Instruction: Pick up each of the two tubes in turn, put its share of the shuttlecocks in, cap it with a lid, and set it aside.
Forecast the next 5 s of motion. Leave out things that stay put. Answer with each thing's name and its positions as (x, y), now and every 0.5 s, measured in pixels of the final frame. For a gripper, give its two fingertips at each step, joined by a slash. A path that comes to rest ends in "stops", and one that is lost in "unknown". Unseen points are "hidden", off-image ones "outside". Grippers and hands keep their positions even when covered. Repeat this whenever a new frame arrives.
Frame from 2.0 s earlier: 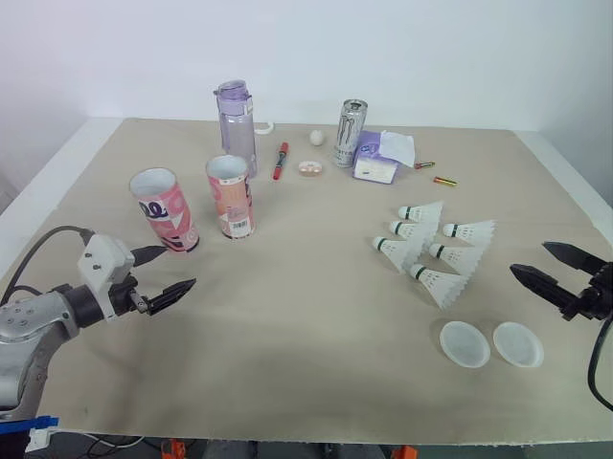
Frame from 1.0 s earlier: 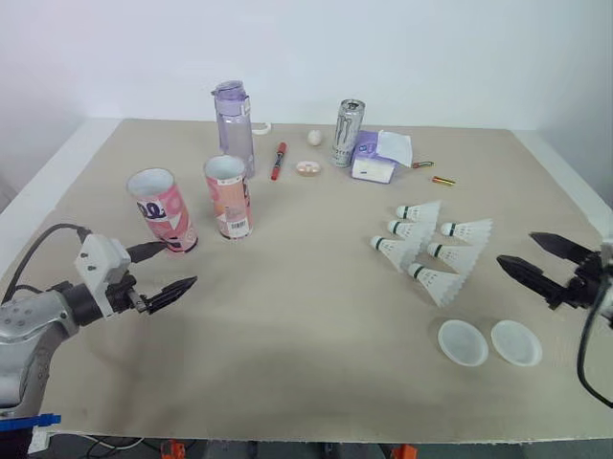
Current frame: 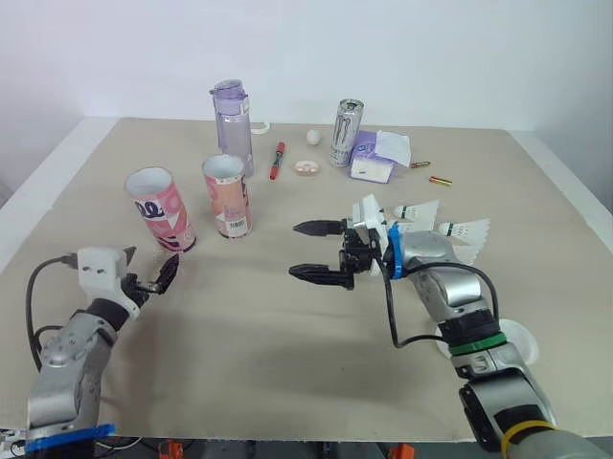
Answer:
pink tube with dark lettering: (165, 211) (160, 211) (157, 208) (155, 205) (165, 204) (162, 202) (218, 233) (274, 263) (294, 267) (306, 263) (310, 262)
left gripper: (136, 247)/(178, 253) (146, 237)/(185, 243) (149, 228)/(190, 236) (153, 223)/(193, 230) (164, 224)/(201, 235) (166, 223)/(197, 230) (209, 248)/(228, 266) (252, 273)/(258, 302) (267, 275)/(271, 305) (276, 272)/(280, 300) (280, 271)/(284, 298)
right gripper: (288, 271)/(292, 229) (288, 268)/(293, 226) (289, 267)/(295, 225) (290, 266)/(296, 224) (291, 266)/(296, 224) (291, 266)/(296, 224) (313, 285)/(320, 240) (336, 303)/(345, 256) (374, 305)/(392, 265) (416, 303)/(446, 273) (431, 302)/(466, 281)

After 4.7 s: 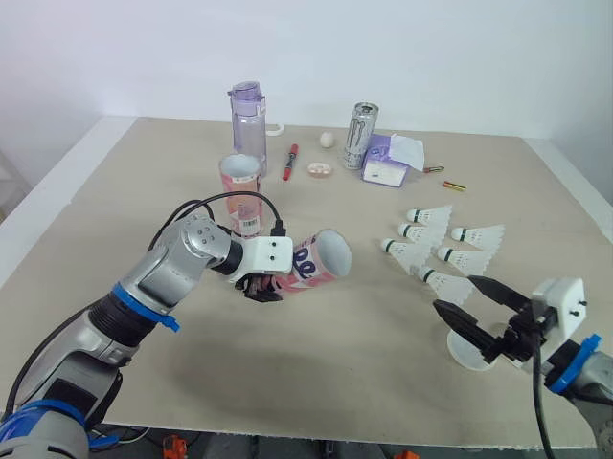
white shuttlecock: (448, 285) (448, 285) (449, 283) (454, 271) (460, 259) (418, 239) (359, 229) hidden hidden hidden hidden
white shuttlecock: (407, 253) (407, 253) (407, 253) (407, 253) (407, 253) (409, 254) hidden (411, 254) (411, 254) (411, 254) (398, 243)
right gripper: (433, 302)/(467, 276) (430, 302)/(466, 284) (428, 298)/(463, 287) (433, 284)/(457, 276) (438, 269)/(451, 265) (402, 252)/(408, 249) (352, 251)/(361, 239) (373, 251)/(400, 232) (389, 254)/(426, 238) (384, 261)/(420, 255) (376, 254)/(402, 248)

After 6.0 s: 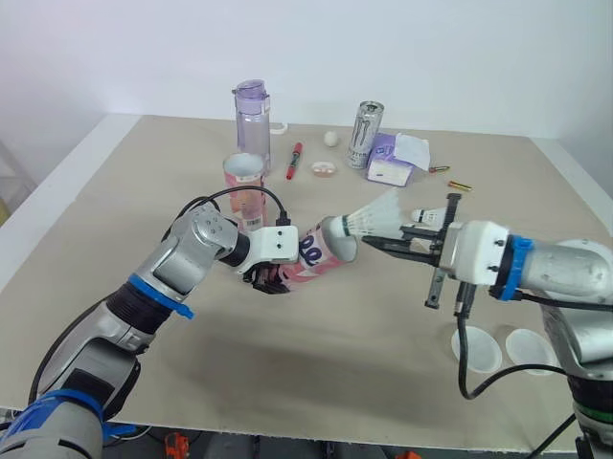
white shuttlecock: (372, 219) (328, 245) (330, 245) (330, 245) (330, 245) (330, 245) (330, 245) (328, 245) hidden hidden hidden
white shuttlecock: hidden hidden (475, 263) (475, 263) (475, 263) (473, 261) (466, 256) (471, 206) (389, 217) (355, 231) (340, 241)
right gripper: (361, 239)/(367, 234) (351, 268)/(351, 237) (428, 238)/(464, 208) (469, 262)/(509, 251) (462, 276)/(499, 266) (457, 270)/(477, 263) (458, 262)/(465, 259) (463, 220)/(469, 215) (386, 237)/(391, 230) (363, 237)/(365, 223) (359, 229)/(357, 207)

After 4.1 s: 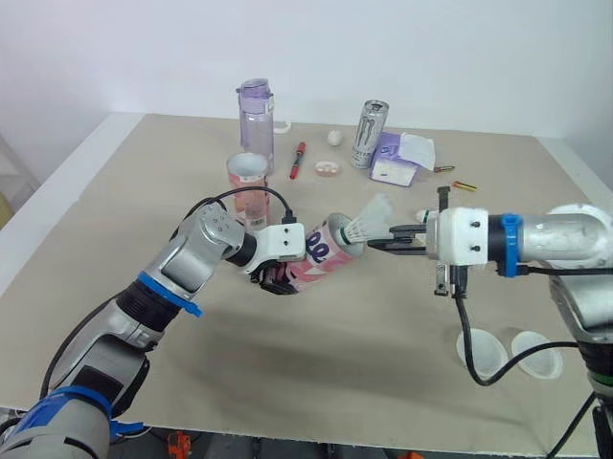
pink tube with dark lettering: (323, 251) (324, 252) (325, 252) (323, 252) (318, 252) (320, 252) (331, 262) (341, 272) (348, 278) stops
white shuttlecock: (368, 223) (352, 233) (340, 241) hidden hidden (331, 244) (338, 252) (345, 259) (350, 264) stops
white plastic lid: (481, 352) (481, 352) (481, 352) (478, 350) (470, 343) (476, 349) (478, 350) (479, 351) (479, 351) (477, 349) (466, 335)
left gripper: (291, 265)/(297, 293) (292, 265)/(298, 293) (293, 265)/(299, 293) (292, 265)/(298, 292) (288, 263)/(294, 290) (290, 265)/(296, 292) (311, 274)/(317, 302) (332, 283)/(339, 313) (344, 289)/(351, 319) stops
right gripper: (367, 244)/(372, 236) (363, 235)/(364, 220) (353, 232)/(351, 213) (323, 247)/(321, 242) (312, 250)/(310, 245) (330, 220)/(329, 214) (377, 245)/(376, 238) (423, 271)/(424, 262) (453, 295)/(454, 284) (459, 319)/(459, 304) (454, 324)/(454, 308)

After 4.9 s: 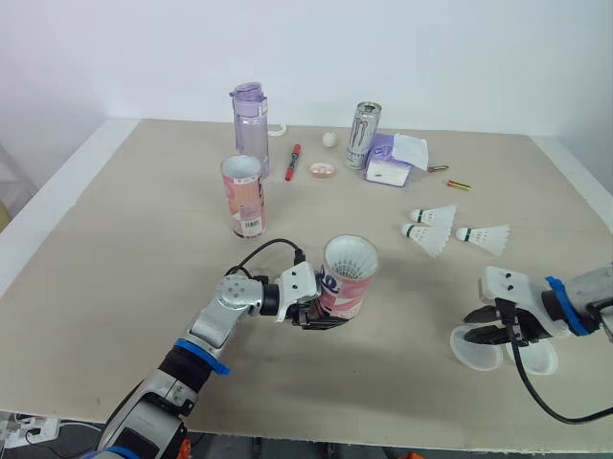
pink tube with dark lettering: (348, 278) (346, 277) (345, 276) (345, 276) (346, 277) (346, 277) (345, 276) (345, 276) (344, 275) (344, 273) (336, 272)
white plastic lid: (476, 347) (425, 288) (374, 229) (363, 242) (356, 252) (353, 254) (352, 252) (350, 252) (350, 251) (350, 250) (341, 249)
left gripper: (343, 289)/(350, 319) (341, 288)/(348, 318) (340, 287)/(347, 317) (340, 287)/(347, 317) (340, 287)/(347, 317) (340, 286)/(346, 317) (339, 286)/(345, 317) (338, 286)/(345, 316) (338, 285)/(345, 316) (338, 285)/(345, 316) (327, 272)/(334, 319)
right gripper: (464, 338)/(464, 320) (415, 272)/(414, 260) (366, 206)/(365, 199) (353, 221)/(351, 214) (343, 234)/(341, 227) (339, 236)/(335, 223) (339, 239)/(335, 223) (350, 249)/(349, 243) (381, 235)/(381, 230) (412, 221)/(414, 216) (365, 321)/(370, 279)

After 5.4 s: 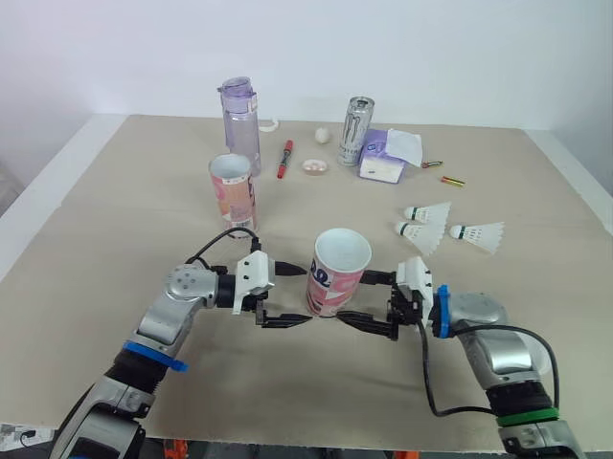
pink tube with dark lettering: (337, 273) (326, 277) (324, 274) (322, 272) (321, 269) (510, 190) (607, 250) (610, 269) (609, 270) stops
white plastic lid: (343, 250) (329, 255) (328, 252) (326, 249) (325, 246) (550, 156) hidden hidden hidden hidden hidden
left gripper: (307, 273)/(312, 317) (289, 274)/(295, 321) (287, 277)/(294, 324) (285, 279)/(292, 326) (284, 281)/(291, 328) (294, 278)/(300, 325) (301, 276)/(309, 324) (311, 271)/(321, 318) (312, 273)/(321, 321) stops
right gripper: (334, 315)/(343, 273) (310, 320)/(320, 278) (304, 317)/(315, 279) (298, 313)/(310, 279) (291, 309)/(305, 279) (437, 219)/(463, 204) (546, 257)/(576, 248) (560, 276)/(590, 269) (559, 278)/(589, 270) stops

